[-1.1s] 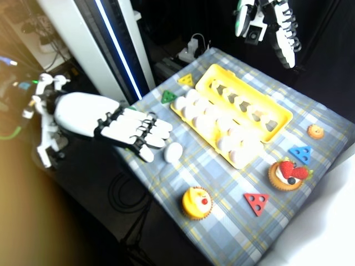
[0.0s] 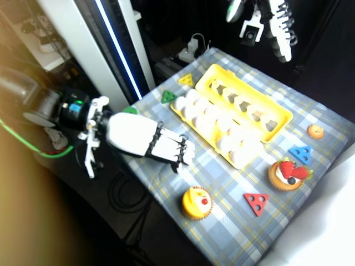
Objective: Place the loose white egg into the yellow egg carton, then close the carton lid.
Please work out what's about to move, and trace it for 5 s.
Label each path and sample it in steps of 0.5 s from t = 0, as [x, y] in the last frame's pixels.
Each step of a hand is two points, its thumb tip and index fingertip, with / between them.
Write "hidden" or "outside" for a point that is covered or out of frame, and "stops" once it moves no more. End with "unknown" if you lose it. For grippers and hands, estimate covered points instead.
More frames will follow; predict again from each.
yellow egg carton: [231, 115] [231, 115] [231, 115] [231, 115] [231, 115] [231, 115] [231, 115] [231, 115] [227, 116] [223, 118] [218, 122]
left robot hand: [168, 145]/[190, 150] [182, 135]/[204, 137] [196, 126]/[218, 124] [204, 118]/[231, 115] [205, 114]/[244, 111] [184, 98]/[225, 99] [163, 89]/[206, 91] [143, 83]/[190, 84] [143, 84]/[189, 85] [143, 85]/[188, 87] [141, 86]/[185, 87]
right robot hand: [229, 21]/[283, 61] [231, 20]/[284, 61] [232, 20]/[285, 60] [233, 19]/[286, 60] [233, 19]/[285, 61] [241, 15]/[285, 58] [250, 30]/[276, 72] [258, 52]/[265, 90] [241, 49]/[252, 91] [224, 46]/[238, 93] [201, 56]/[214, 103]

